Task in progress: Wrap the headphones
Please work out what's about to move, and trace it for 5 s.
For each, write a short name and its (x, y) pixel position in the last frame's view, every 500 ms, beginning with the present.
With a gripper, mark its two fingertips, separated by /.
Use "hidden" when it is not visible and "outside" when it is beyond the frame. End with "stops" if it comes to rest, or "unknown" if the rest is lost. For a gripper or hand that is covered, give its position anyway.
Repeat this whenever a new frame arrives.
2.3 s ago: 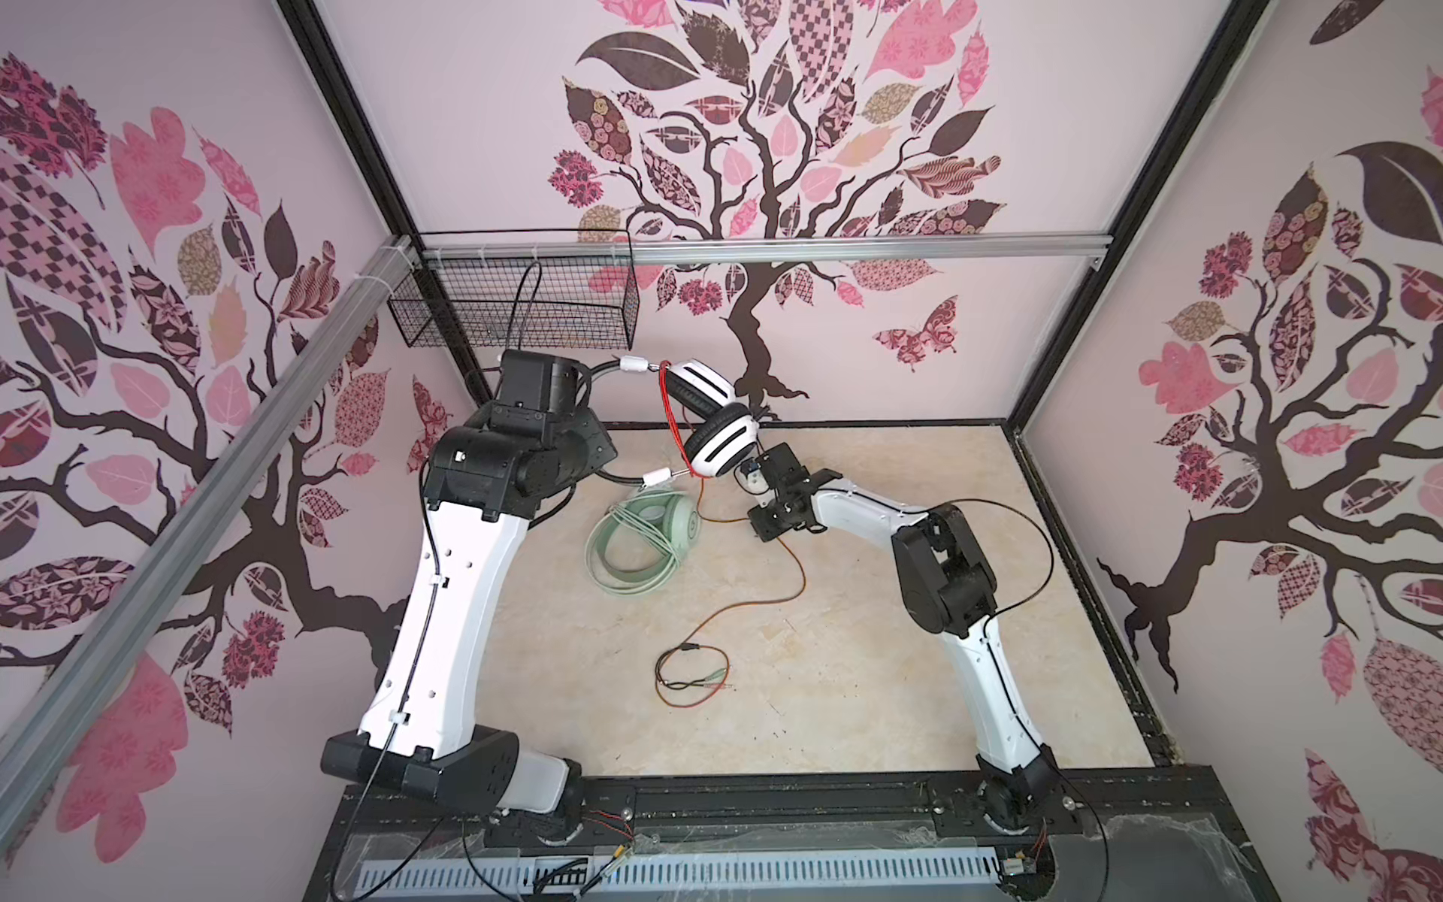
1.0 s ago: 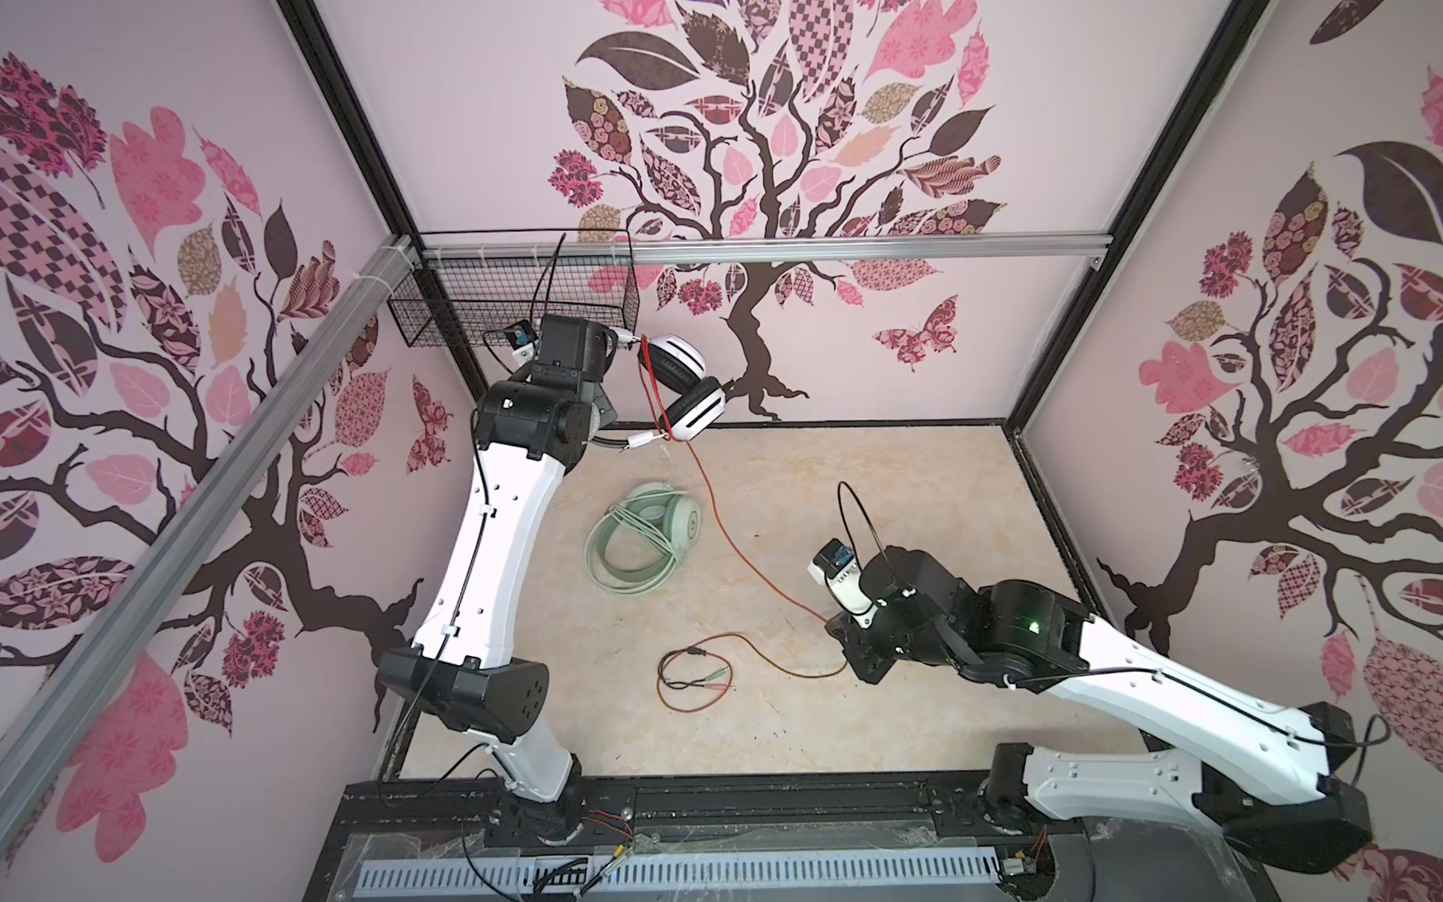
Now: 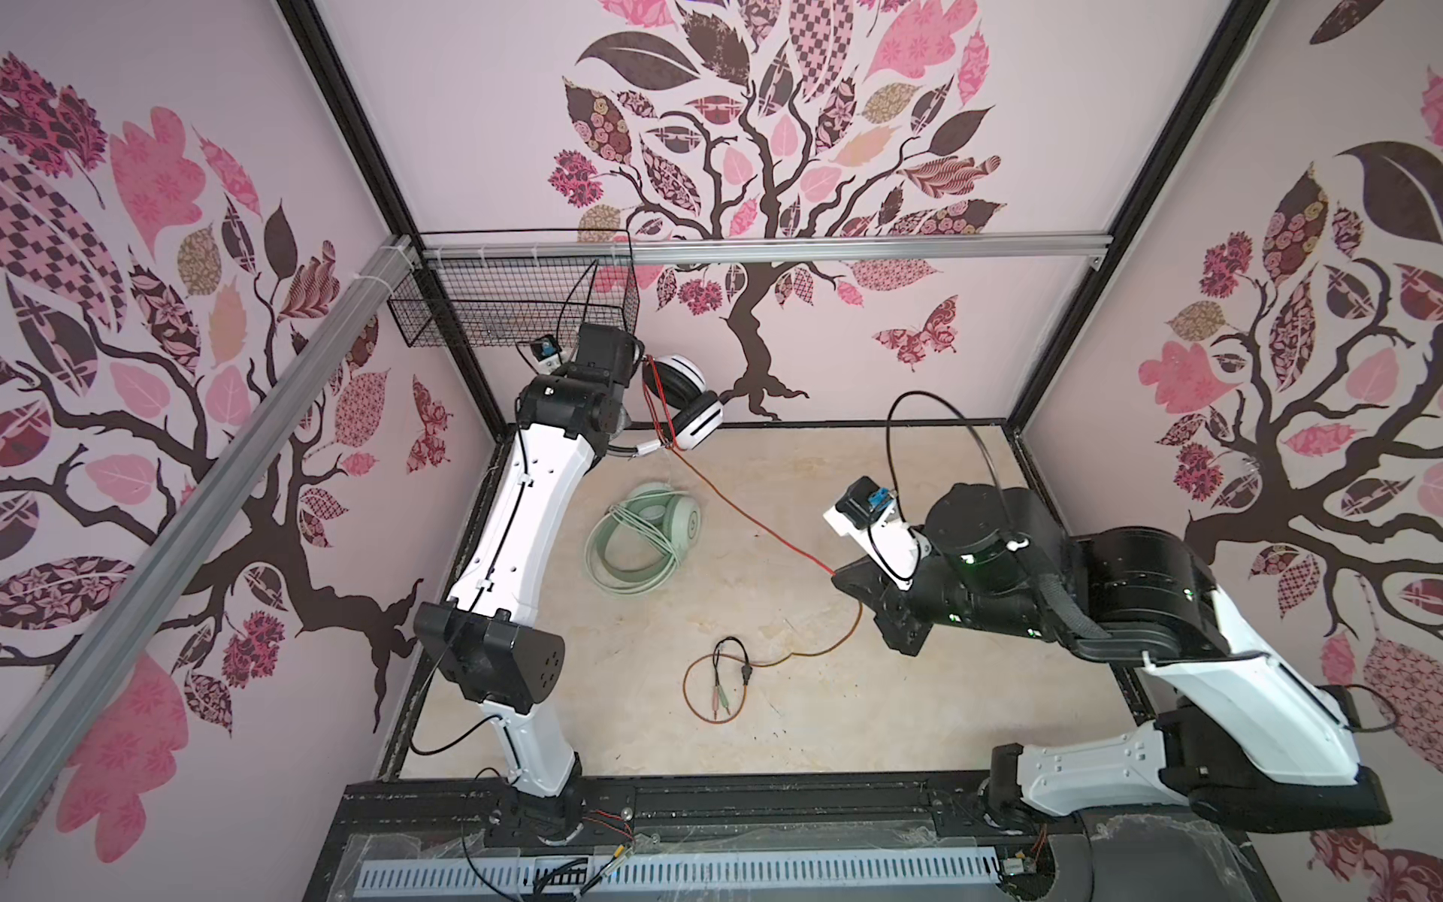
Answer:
white and black headphones with red cable: (667, 406) (703, 495) (720, 573) (733, 605) (741, 598) (751, 533) (762, 463) (764, 436) (730, 395) (695, 388) (675, 413)
robot's left gripper: (574, 421)/(575, 420) (598, 481)/(600, 481) (615, 527)/(617, 527) (636, 575)/(637, 575) (636, 553)/(638, 553) (634, 464)/(636, 464) (643, 419)/(645, 419) (642, 405)/(644, 405) (601, 383)/(603, 383) (583, 383)/(585, 382) (560, 403)/(561, 402)
robot's right gripper: (833, 582)/(835, 579) (864, 475)/(867, 473) (855, 418)/(858, 416) (843, 404)/(845, 402) (802, 485)/(804, 483) (747, 528)/(753, 522) (742, 544)/(761, 529) (734, 546)/(740, 543) (728, 607)/(729, 606) (717, 658)/(718, 656) (749, 647)/(750, 644)

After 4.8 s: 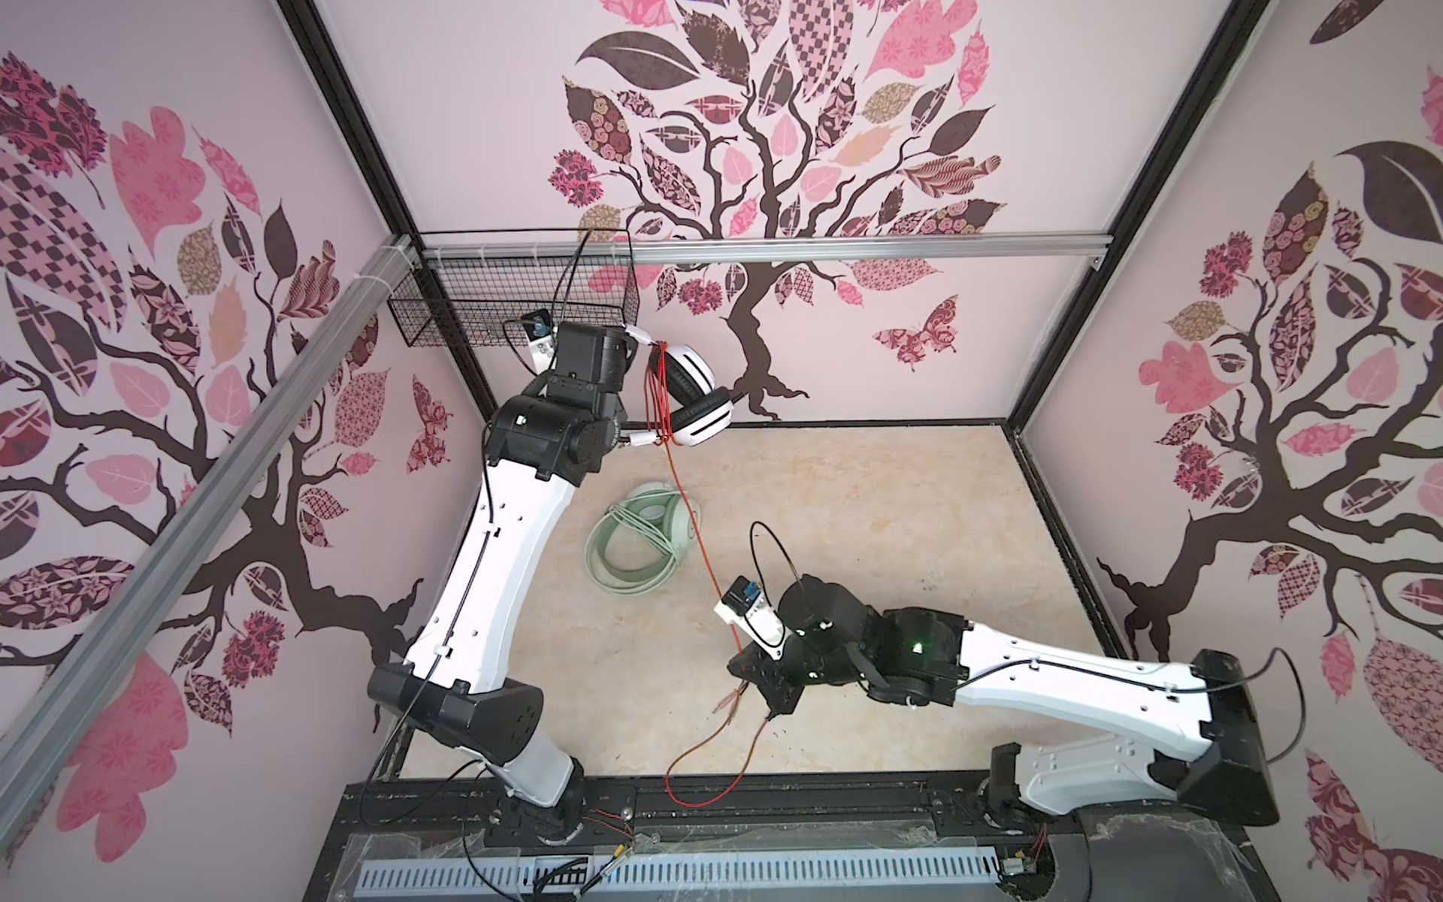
white and black headphones with red cable: (674, 395) (686, 482) (715, 589) (740, 604) (751, 537) (758, 502) (749, 453) (722, 405) (694, 373) (689, 454) (706, 507)
robot's left gripper: (564, 396)/(565, 395) (600, 462)/(602, 462) (640, 543)/(642, 544) (655, 547)/(657, 548) (637, 493)/(639, 493) (640, 457)/(642, 457) (609, 412)/(612, 412) (593, 376)/(595, 376) (587, 375)/(588, 374) (595, 437)/(596, 437) (610, 504)/(611, 504)
robot's right gripper: (730, 670)/(732, 667) (800, 563)/(802, 561) (836, 483)/(839, 481) (806, 495)/(808, 494) (751, 540)/(773, 521) (730, 571)/(751, 555) (739, 594)/(753, 585) (732, 633)/(733, 633) (726, 686)/(727, 684) (770, 587)/(772, 585) (801, 477)/(803, 476)

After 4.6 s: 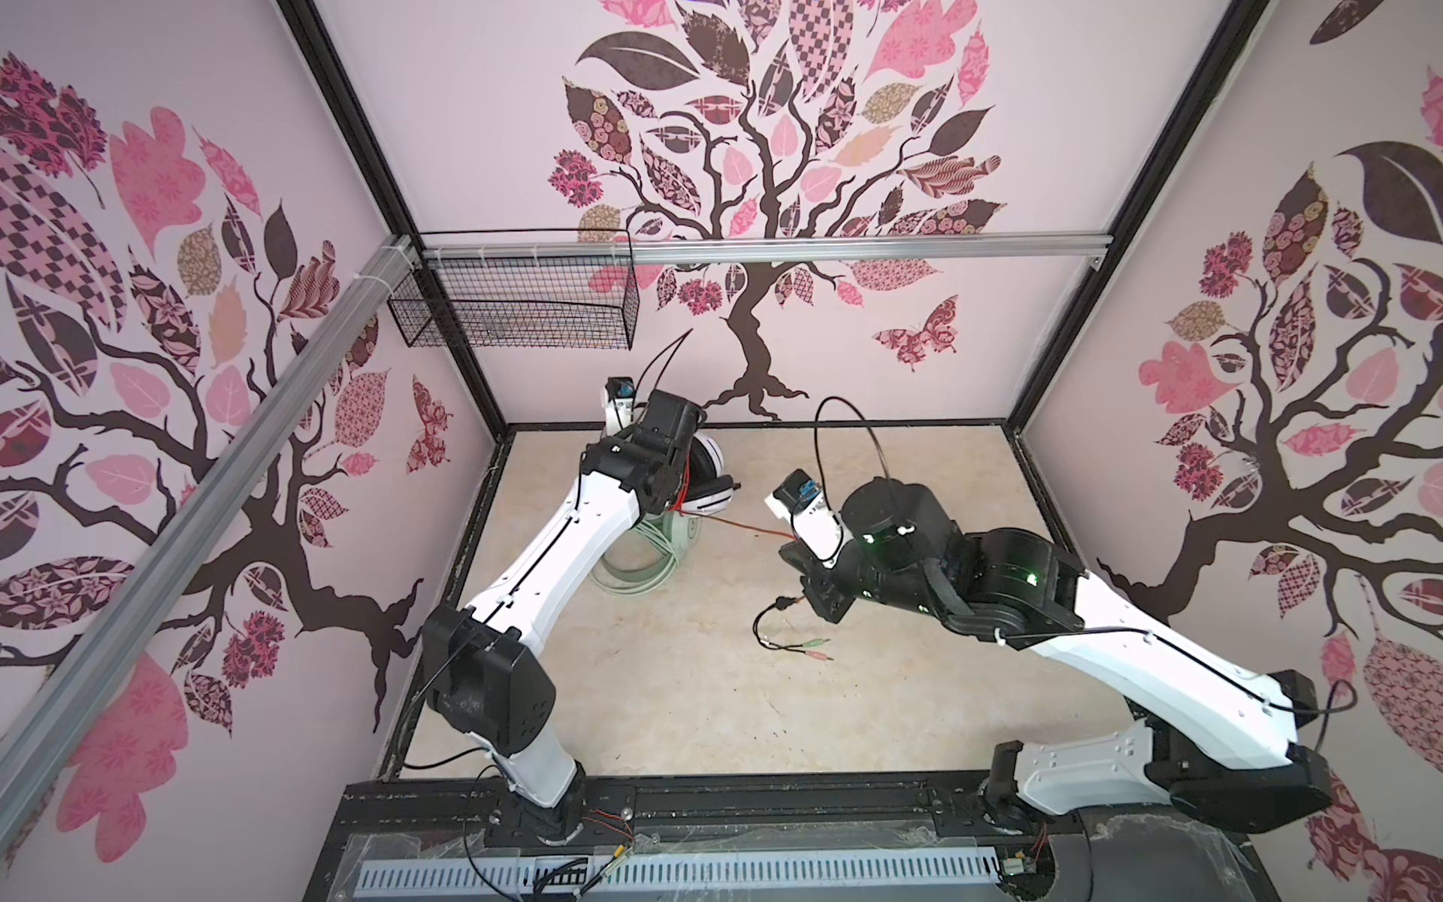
white and black headphones with red cable: (688, 474) (710, 516) (733, 558) (751, 545) (767, 501) (748, 473) (729, 446) (719, 427) (709, 466) (718, 556) (742, 593)
robot's left gripper: (597, 452)/(598, 452) (625, 520)/(627, 521) (645, 565)/(646, 566) (638, 501)/(640, 501) (645, 458)/(647, 458) (618, 429)/(620, 428) (607, 419)/(609, 419) (602, 395)/(604, 395) (614, 451)/(615, 451) (619, 527)/(620, 527) (649, 559)/(651, 560)
robot's right gripper: (781, 556)/(782, 554) (806, 463)/(808, 461) (798, 458)/(800, 457) (745, 538)/(757, 526) (724, 543)/(736, 530) (729, 576)/(735, 567) (729, 587)/(730, 586) (730, 663)/(731, 661) (753, 608)/(755, 605) (784, 541)/(786, 538) (788, 514)/(790, 512)

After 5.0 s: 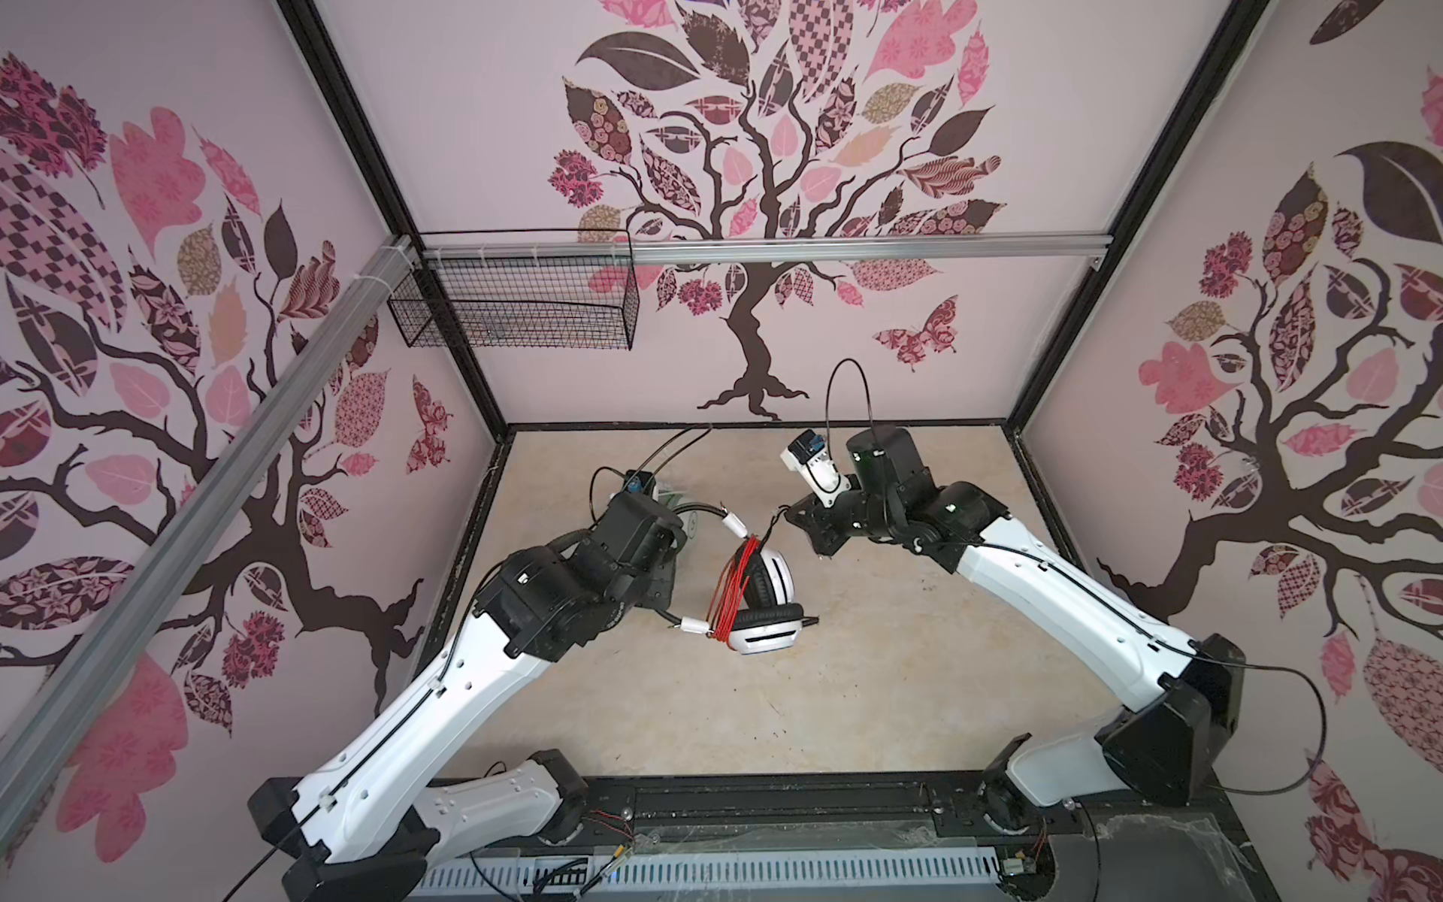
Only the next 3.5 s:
white and black headphones with red cable: (742, 593) (746, 600) (755, 605) (780, 607) stops
robot's left gripper: (649, 559)/(651, 560) (654, 556)/(656, 556) (668, 589)/(669, 588) (699, 603)/(700, 603) (703, 615)/(717, 612) (660, 583)/(713, 573) (564, 535)/(623, 526) (544, 552)/(597, 542)
robot's right gripper: (788, 514)/(790, 512) (771, 547)/(793, 532) (879, 544)/(924, 560) (891, 527)/(937, 546) (895, 522)/(940, 542) (924, 512)/(978, 527) (917, 525)/(977, 526) (925, 536)/(986, 538)

